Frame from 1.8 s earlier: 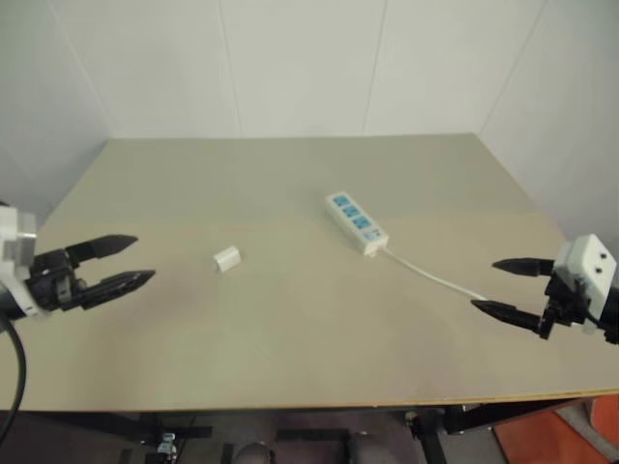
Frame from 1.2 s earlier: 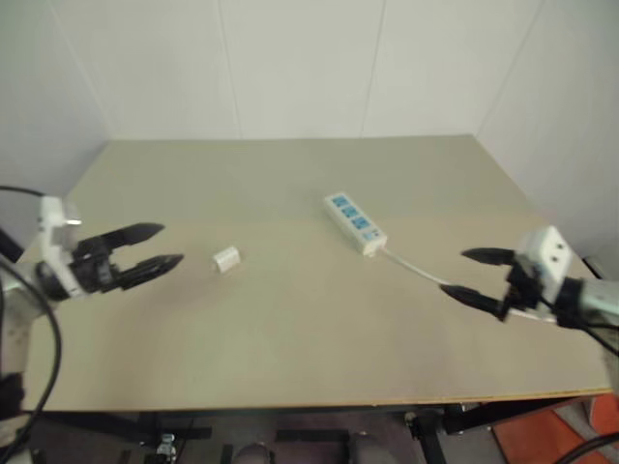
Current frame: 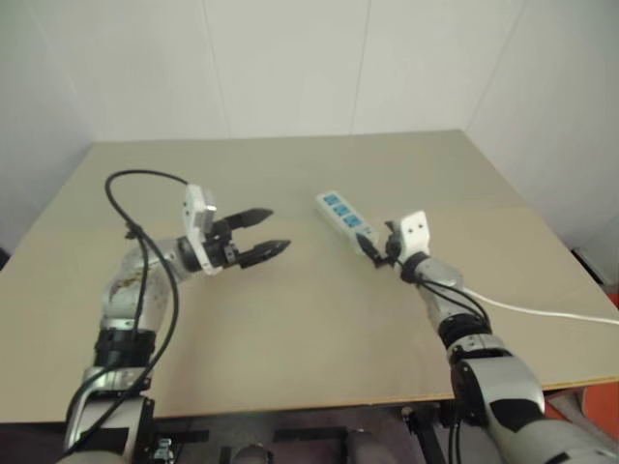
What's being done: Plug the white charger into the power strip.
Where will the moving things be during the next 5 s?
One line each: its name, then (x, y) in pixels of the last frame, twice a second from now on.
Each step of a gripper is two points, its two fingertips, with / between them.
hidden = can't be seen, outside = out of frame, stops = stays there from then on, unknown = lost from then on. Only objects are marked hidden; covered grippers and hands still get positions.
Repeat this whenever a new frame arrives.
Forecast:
white power strip with blue sockets: (346, 221) (343, 221) (342, 221) (340, 224) (345, 241) (348, 252) (347, 253) (345, 258) (338, 270) (331, 282) (321, 289)
left gripper: (274, 212)/(291, 242) (277, 214)/(295, 244) (278, 215)/(296, 246) (279, 216)/(297, 247) (280, 217)/(298, 247) (280, 219)/(298, 249) (281, 220)/(297, 251) (276, 221)/(293, 251) (265, 219)/(282, 249) (253, 218)/(271, 247) (228, 214)/(253, 239)
right gripper: (385, 222)/(356, 233) (375, 228)/(348, 239) (370, 229)/(343, 240) (369, 231)/(345, 244) (378, 246)/(358, 262) (381, 253)/(361, 273) (379, 255)/(355, 275) (375, 259)/(351, 280) (369, 267)/(350, 290) (363, 275)/(348, 301) (354, 278)/(341, 307)

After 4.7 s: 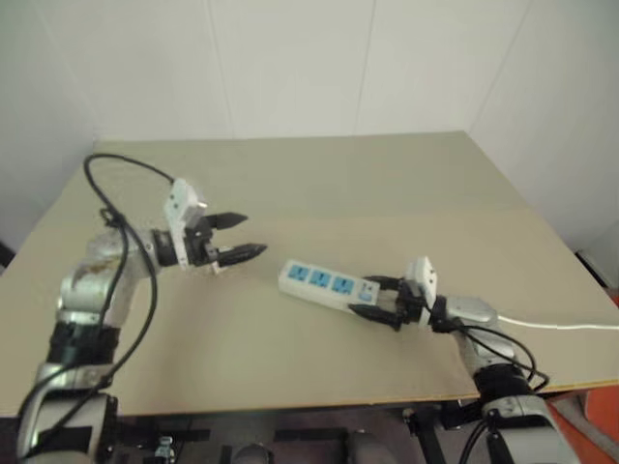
white power strip with blue sockets: (329, 287) (318, 288) (309, 287) (309, 287) (309, 287) (309, 287) (311, 295) (306, 310) (297, 315) (293, 319) (291, 320)
white charger: (221, 261) (221, 261) (221, 261) (221, 261) (221, 261) (228, 259) (256, 205) (277, 229) (295, 266) (301, 290) (312, 306)
left gripper: (249, 218)/(267, 246) (217, 218)/(246, 241) (189, 230)/(228, 246) (197, 246)/(235, 262) (206, 256)/(243, 271) (223, 252)/(246, 262) (264, 192)/(273, 198) (289, 211)/(291, 221) (306, 248)/(308, 260) (314, 275)/(314, 288) (326, 294)/(325, 306)
right gripper: (361, 278)/(347, 305) (351, 278)/(338, 307) (342, 276)/(328, 305) (340, 278)/(326, 306) (340, 279)/(324, 306) (341, 280)/(325, 308) (344, 285)/(329, 314) (339, 296)/(329, 328) (330, 298)/(321, 332) (328, 301)/(319, 335) (327, 302)/(317, 335)

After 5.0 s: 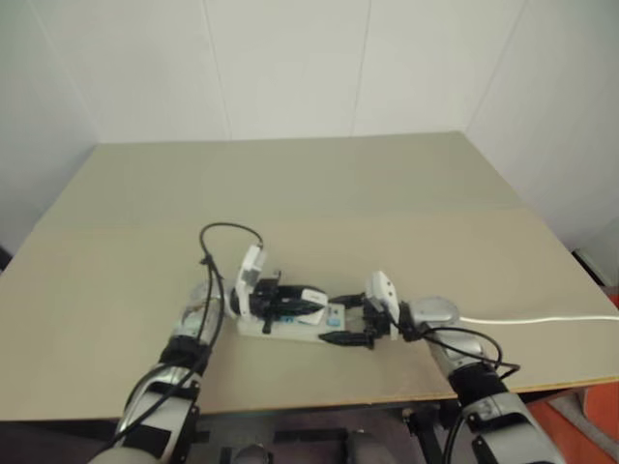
white charger: (312, 306) (314, 308) (314, 309) (308, 310) (300, 311) (299, 312) (300, 313) (300, 314) (300, 314) (303, 313) (307, 311)
left gripper: (326, 294)/(325, 306) (327, 294)/(327, 308) (326, 295)/(326, 309) (318, 295)/(319, 310) (310, 295)/(311, 311) (308, 298)/(310, 314) (306, 298)/(308, 316) (296, 293)/(297, 323) (285, 292)/(283, 330) (264, 279)/(264, 320) (244, 267)/(245, 310)
right gripper: (327, 302)/(317, 335) (326, 302)/(316, 337) (324, 303)/(315, 337) (322, 303)/(313, 337) (319, 302)/(311, 336) (317, 301)/(309, 336) (317, 301)/(309, 336) (317, 301)/(309, 336) (316, 302)/(309, 336) (336, 289)/(333, 327) (356, 276)/(357, 318)

